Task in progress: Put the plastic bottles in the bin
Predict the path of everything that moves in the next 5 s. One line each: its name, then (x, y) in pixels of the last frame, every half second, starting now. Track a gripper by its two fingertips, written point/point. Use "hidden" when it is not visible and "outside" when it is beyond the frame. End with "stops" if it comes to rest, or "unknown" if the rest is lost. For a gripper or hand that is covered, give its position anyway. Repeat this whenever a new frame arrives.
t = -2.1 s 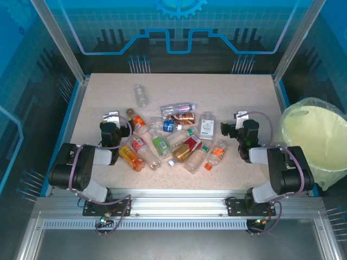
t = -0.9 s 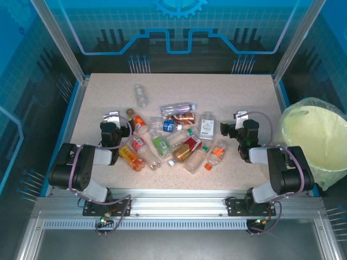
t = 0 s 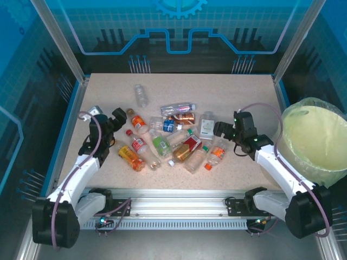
small clear bottle with orange cap: (216, 154) (216, 154) (217, 156) (219, 151) (227, 122) (273, 100) hidden hidden hidden (288, 125) hidden
bin with yellow-green liner: (308, 144) (308, 144) (308, 144) (308, 144) (308, 144) (308, 144) (308, 144) (304, 142) (298, 140) (293, 139) (293, 139)
robot's left gripper: (105, 123)/(119, 111) (120, 139)/(130, 125) (120, 144)/(130, 129) (122, 141)/(132, 127) (143, 127)/(157, 119) (143, 126)/(157, 117) (139, 126)/(155, 117) (128, 132)/(142, 121) (121, 140)/(136, 127) (115, 145)/(128, 131) (110, 154)/(122, 138)
robot's right gripper: (218, 127)/(236, 132) (216, 145)/(232, 154) (217, 149)/(229, 156) (216, 144)/(227, 148) (221, 107)/(234, 108) (266, 76)/(283, 77) (323, 114)/(338, 124) (296, 124)/(307, 133) (279, 116)/(288, 123) (276, 118)/(288, 127) (281, 119)/(299, 133)

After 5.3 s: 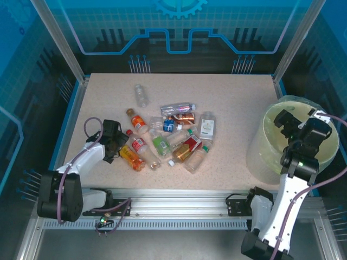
bottle with yellow-orange label: (130, 156) (130, 156) (126, 140) (144, 118) (153, 109) (157, 111) (179, 110) (243, 96) (278, 110) (300, 124) (290, 133)
robot's left gripper: (111, 155)/(122, 140) (118, 154)/(125, 145) (115, 135)/(122, 127) (141, 105)/(146, 102) (152, 94)/(155, 93) (156, 98)/(160, 97) (139, 107)/(152, 101) (123, 116)/(139, 105) (123, 116)/(139, 106) (126, 118)/(139, 106) (127, 121)/(139, 108)
robot's right gripper: (286, 114)/(307, 128) (249, 106)/(270, 107) (204, 109)/(222, 100) (162, 121)/(175, 111) (152, 121)/(163, 112) (150, 121)/(156, 117) (174, 117)/(182, 114) (241, 100)/(251, 100) (296, 115)/(307, 119) (291, 133)/(303, 138) (277, 129)/(293, 137)

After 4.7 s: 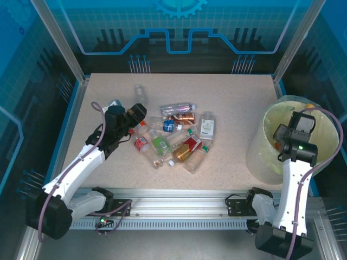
bottle with yellow-orange label: (293, 128) (290, 133) hidden hidden hidden (282, 158) (282, 158) hidden hidden hidden hidden
square clear bottle with white label: (207, 126) (207, 126) (207, 126) (207, 126) (207, 126) (206, 126) (206, 123) (207, 116) (209, 108) (253, 100) (285, 113)
robot's left gripper: (128, 120)/(142, 109) (127, 122)/(139, 108) (125, 115)/(138, 102) (124, 117)/(140, 107) (126, 119)/(142, 109) (127, 119)/(143, 109) (128, 121)/(144, 111) (128, 122)/(144, 112) (130, 123)/(146, 114) stops
robot's right gripper: (283, 132)/(296, 139) (276, 128)/(294, 137) (258, 112)/(279, 119) (203, 115)/(225, 113) (197, 121)/(217, 124) (198, 126)/(216, 129) (198, 125)/(214, 129) (199, 125)/(213, 128) (204, 109)/(220, 111) (233, 95)/(253, 96) (287, 117)/(308, 126)

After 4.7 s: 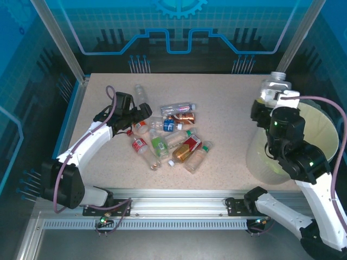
square clear bottle with white label: (272, 99) (293, 121) (305, 136) (304, 138) hidden hidden hidden hidden hidden hidden hidden
orange-label bottle with gold cap: (138, 122) (138, 122) (138, 122) (138, 122) (138, 122) (138, 122) (138, 122) (138, 122) (138, 122) (137, 120) (152, 115)
robot's left gripper: (131, 120)/(147, 112) (131, 120)/(148, 112) (130, 120)/(146, 111) (130, 119)/(146, 110) (130, 119)/(146, 110) (129, 122)/(145, 112) (122, 127)/(135, 114) (124, 119)/(136, 109) (130, 121)/(140, 114) (131, 119)/(139, 115) (143, 100)/(149, 95)
robot's right gripper: (261, 101)/(283, 105) (295, 129)/(314, 139) (297, 137)/(315, 147) (294, 137)/(313, 150) (289, 135)/(310, 149) (281, 122)/(304, 137) (249, 110)/(268, 112) (221, 119)/(235, 109) (207, 122)/(223, 110) (198, 119)/(214, 109) (180, 116)/(196, 113)

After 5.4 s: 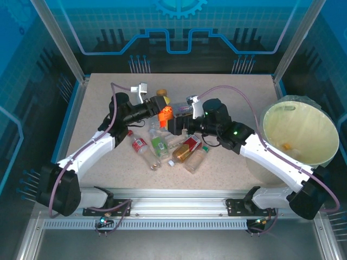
orange-label bottle with gold cap: (165, 110) (166, 110) (172, 110) (195, 104) (255, 97) (294, 113) (284, 126) (276, 134) (272, 142) stops
robot's left gripper: (165, 103)/(169, 100) (168, 102)/(170, 101) (168, 101)/(170, 101) (159, 105)/(166, 102) (141, 118)/(154, 113) (134, 132)/(148, 125) (130, 143)/(143, 132) (125, 154)/(137, 139) (125, 156)/(137, 142) (128, 154)/(141, 141) (131, 151)/(143, 141)
robot's right gripper: (168, 123)/(183, 118) (158, 121)/(167, 118) (159, 120)/(166, 118) (181, 115)/(192, 112) (251, 99)/(266, 99) (285, 118)/(299, 125) (267, 132)/(279, 138) (263, 127)/(276, 136) (268, 124)/(287, 137) (270, 119)/(292, 131) (252, 116)/(271, 119)

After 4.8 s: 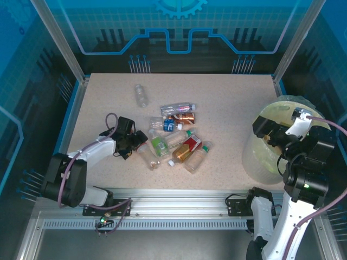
cola bottle with red cap: (144, 150) (140, 149) (139, 133) (142, 116) (149, 109) (161, 102) (192, 99) (223, 95) (280, 100) (307, 125) (308, 137)
robot's left gripper: (131, 152)/(144, 141) (133, 147)/(141, 140) (130, 127)/(137, 121) (141, 98)/(146, 96) (154, 93)/(157, 93) (155, 92)/(157, 93) (149, 96)/(156, 96) (136, 102)/(147, 100) (137, 109)/(150, 103) (140, 115)/(152, 107) (141, 119)/(153, 110)
robot's right gripper: (259, 116)/(280, 123) (239, 120)/(255, 116) (190, 127)/(205, 114) (156, 123)/(169, 111) (147, 121)/(159, 113) (148, 119)/(155, 114) (164, 115)/(173, 111) (212, 107)/(224, 104) (278, 110)/(292, 111) (302, 136)/(314, 140) (300, 139)/(319, 146)

